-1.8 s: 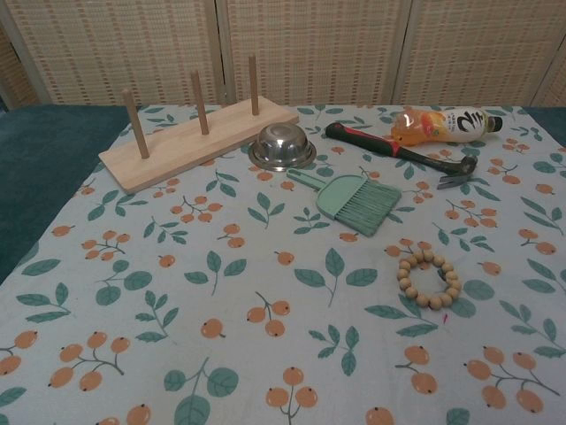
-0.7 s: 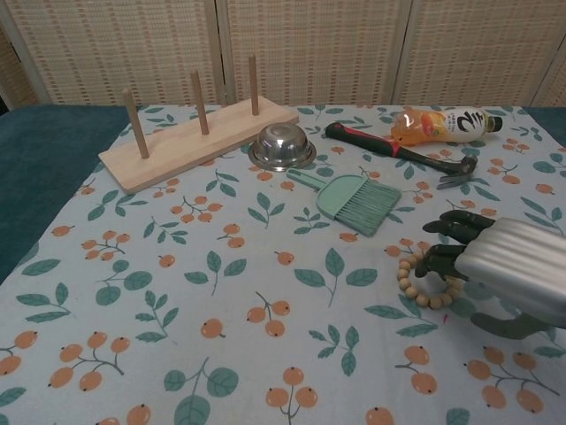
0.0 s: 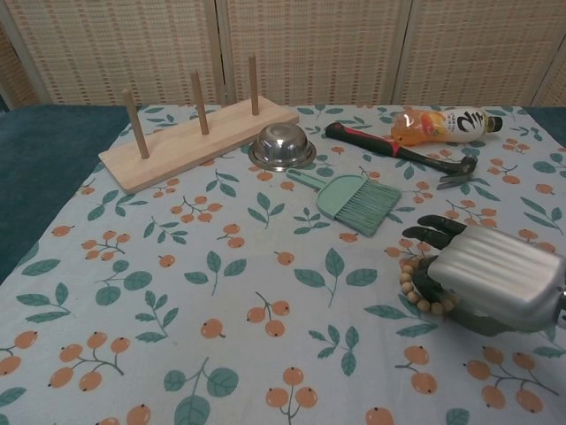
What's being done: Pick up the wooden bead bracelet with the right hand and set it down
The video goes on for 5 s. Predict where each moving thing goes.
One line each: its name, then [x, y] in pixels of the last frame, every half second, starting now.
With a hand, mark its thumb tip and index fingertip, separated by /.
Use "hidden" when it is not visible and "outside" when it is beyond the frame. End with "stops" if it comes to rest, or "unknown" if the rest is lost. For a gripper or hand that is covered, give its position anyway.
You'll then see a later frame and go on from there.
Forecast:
wooden bead bracelet: [431, 284] [445, 292] [443, 285] [421, 214] [411, 194] [402, 182] [393, 200] [404, 188] [430, 167] [444, 169] [440, 177]
right robot hand: [447, 311]/[435, 300] [434, 297]/[448, 292] [433, 283]/[432, 273] [406, 201]/[408, 209] [416, 167]/[389, 188] [426, 123]/[374, 174] [422, 132]/[386, 184] [436, 141]/[400, 171] [452, 130]/[431, 151] [453, 131]/[442, 151] [449, 130]/[431, 159]

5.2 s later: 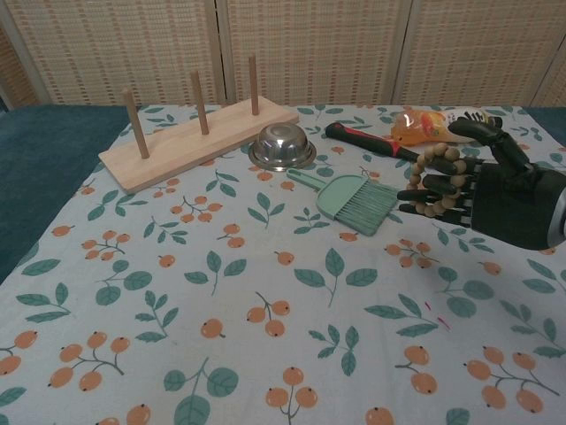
wooden bead bracelet: [437, 180] [440, 177] [444, 173] [444, 180] [434, 191] [427, 191] [430, 190] [439, 185] [445, 177] [443, 180] [441, 210]
right robot hand: [448, 127]/[425, 162] [448, 149]/[429, 161] [440, 164]/[433, 159] [442, 154]/[427, 169] [443, 143]/[415, 182] [436, 161]/[411, 181] [431, 169]/[412, 182] [424, 175]/[413, 176] [424, 192]/[415, 184] [456, 225]/[429, 228] [467, 260]/[442, 253]

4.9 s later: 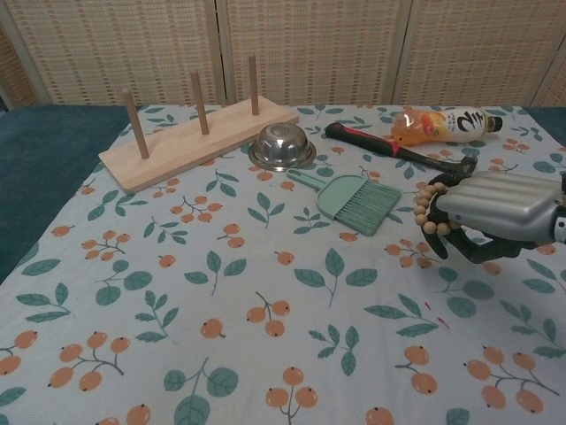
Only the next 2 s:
wooden bead bracelet: [440, 208] [447, 215] [455, 220] [472, 227] [493, 236]
right robot hand: [468, 256]/[445, 258] [462, 275]/[430, 234] [462, 285]/[427, 220] [473, 284]/[442, 218] [483, 286]/[452, 215]

